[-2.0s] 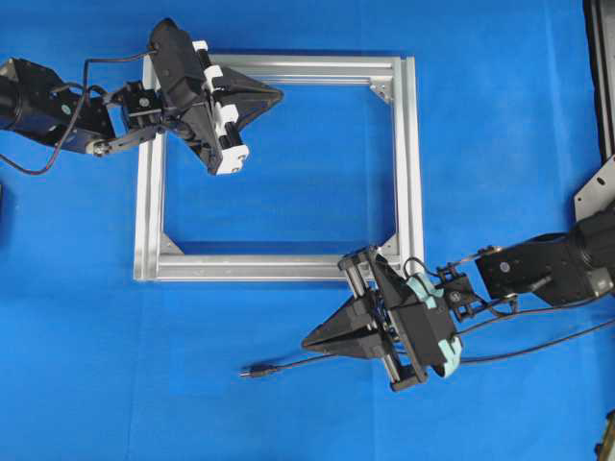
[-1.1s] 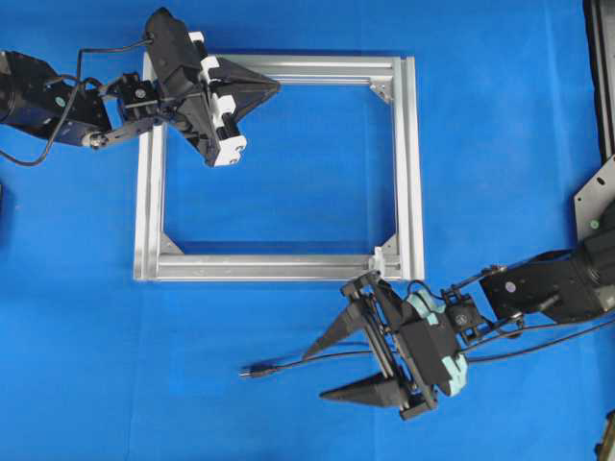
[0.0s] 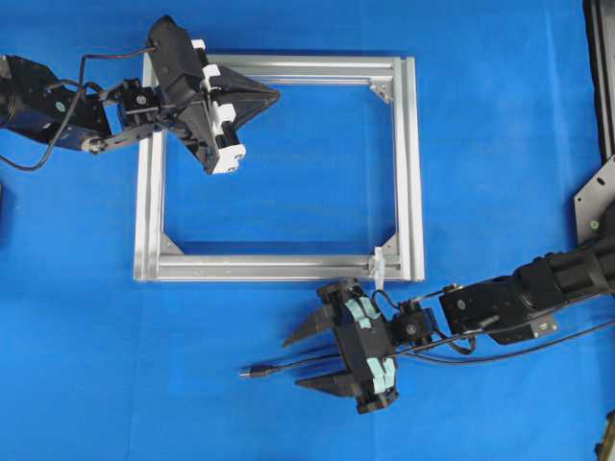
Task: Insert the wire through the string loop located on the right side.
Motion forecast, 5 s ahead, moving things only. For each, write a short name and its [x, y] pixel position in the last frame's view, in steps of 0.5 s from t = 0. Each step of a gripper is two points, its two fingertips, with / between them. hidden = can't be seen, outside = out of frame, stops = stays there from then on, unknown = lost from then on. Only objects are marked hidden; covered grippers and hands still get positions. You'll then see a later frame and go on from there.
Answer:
black wire with USB plug: [428, 358] [428, 356] [428, 356] [429, 358] [429, 358] [429, 359] [429, 359] [432, 358] [459, 346] [477, 332] [496, 318]
robot's left gripper: [276, 98]/[278, 102] [273, 101]/[274, 105] [273, 101]/[274, 105] [274, 103]/[275, 107] [274, 103]/[275, 107] [274, 104]/[275, 108] [274, 105]/[276, 109] [274, 105]/[276, 109] [274, 107]/[276, 111] [272, 109]/[274, 113] [273, 117]/[274, 121]
robot's right gripper: [293, 383]/[285, 351] [289, 368]/[289, 366] [291, 370]/[290, 369] [297, 375]/[296, 373] [297, 375]/[296, 373] [297, 376]/[297, 375] [298, 377]/[297, 375] [299, 378]/[298, 376] [362, 361]/[362, 359] [425, 336]/[424, 334] [443, 327]/[443, 326]

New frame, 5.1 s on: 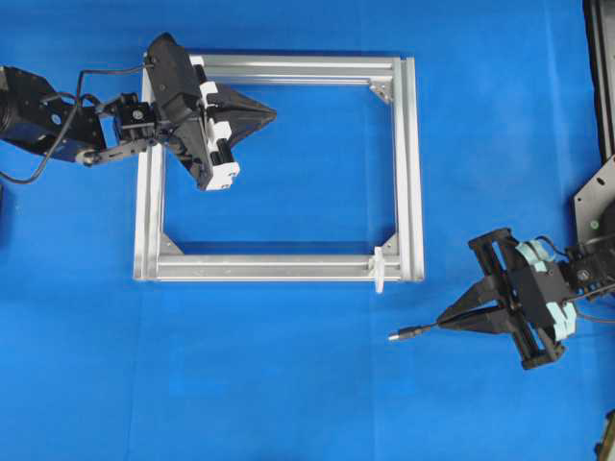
black wire with USB plug: [502, 314] [503, 293] [504, 276] [504, 275] [504, 275] [497, 277] [489, 280] [482, 282] [479, 282] [476, 282] [474, 282]
robot's left gripper: [273, 117]/[274, 121] [273, 116]/[274, 120] [273, 117]/[274, 121] [273, 117]/[274, 121] [273, 116]/[274, 120] [273, 117]/[274, 121] [273, 117]/[274, 121] [272, 117]/[274, 121] [271, 125]/[272, 129] [271, 248]/[271, 253] [295, 275]/[294, 280]
robot's right gripper: [444, 327]/[443, 325] [447, 279]/[447, 277] [448, 275]/[448, 273] [448, 274]/[448, 273] [448, 274]/[448, 272] [448, 274]/[448, 272] [441, 275]/[440, 273] [394, 280]/[394, 278] [387, 280]/[387, 279] stops

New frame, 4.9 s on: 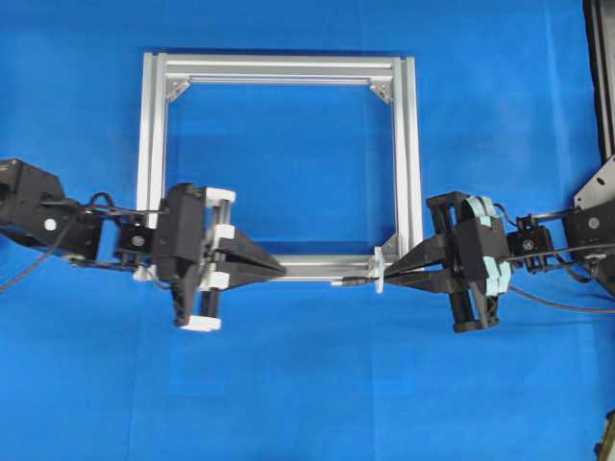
black wire with USB plug: [474, 282] [474, 282] [474, 282] [474, 282] [474, 282] [474, 282] [474, 282] [474, 282] [474, 283] [474, 283] [435, 292]
robot's left gripper: [282, 271]/[281, 276] [339, 283]/[339, 287] [350, 254]/[347, 294] [359, 244]/[354, 311] [357, 251]/[353, 314] [357, 252]/[353, 315] [356, 255]/[352, 312] [353, 280]/[352, 289] [352, 280]/[352, 290] [352, 280]/[352, 289] [281, 272]/[280, 282]
robot's right gripper: [387, 279]/[386, 278] [387, 279]/[386, 278] [386, 279]/[386, 278] [386, 279]/[386, 277] [386, 279]/[386, 277] [386, 279]/[386, 278] [386, 279]/[386, 277] [386, 279]/[386, 277] [390, 293]/[386, 265] [393, 311]/[385, 249] [391, 312]/[383, 250]

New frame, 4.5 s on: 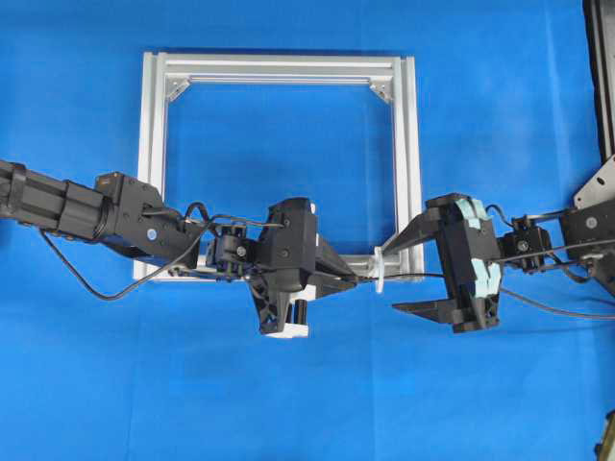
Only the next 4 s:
black wire with USB plug: [474, 283] [435, 292] [396, 296] [368, 284] [369, 282] [387, 278] stops
robot's left gripper: [352, 280]/[352, 289] [280, 272]/[279, 282] [188, 264]/[187, 274] [130, 261]/[127, 271] [127, 262]/[124, 271] [134, 233]/[122, 290] [136, 231]/[122, 291] [129, 225]/[114, 286] [130, 225]/[114, 286]
robot's right gripper: [393, 311]/[385, 249] [391, 312]/[383, 250] [389, 313]/[380, 250] [384, 314]/[375, 250] [383, 314]/[375, 250] [382, 314]/[374, 250] [386, 311]/[377, 244] [393, 301]/[384, 232] [393, 301]/[384, 232]

